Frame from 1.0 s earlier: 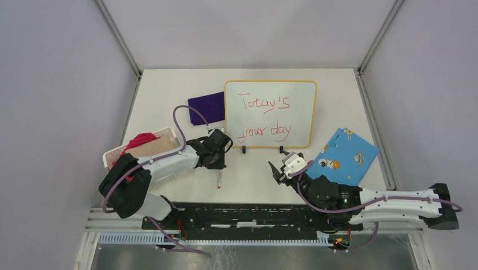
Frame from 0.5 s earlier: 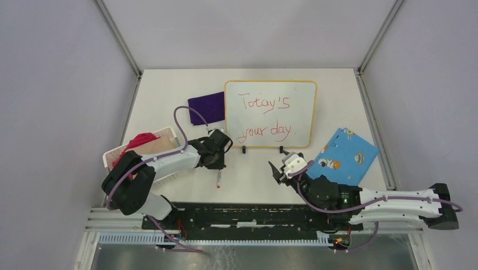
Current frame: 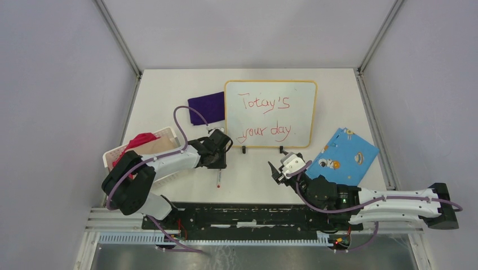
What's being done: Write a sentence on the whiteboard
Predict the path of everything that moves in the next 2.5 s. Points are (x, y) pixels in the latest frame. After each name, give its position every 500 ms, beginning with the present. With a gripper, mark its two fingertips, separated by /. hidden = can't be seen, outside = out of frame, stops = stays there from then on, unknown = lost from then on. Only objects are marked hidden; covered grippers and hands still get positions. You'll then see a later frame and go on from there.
robot's left gripper: (218, 166)/(224, 165) (209, 162)/(226, 162) (203, 131)/(224, 131) (196, 103)/(219, 103) (205, 112)/(227, 114) (200, 112)/(223, 111)
robot's right gripper: (269, 161)/(281, 150) (269, 161)/(281, 150) (266, 155)/(286, 141) (270, 123)/(295, 116) (304, 117)/(329, 120) (308, 119)/(333, 123)

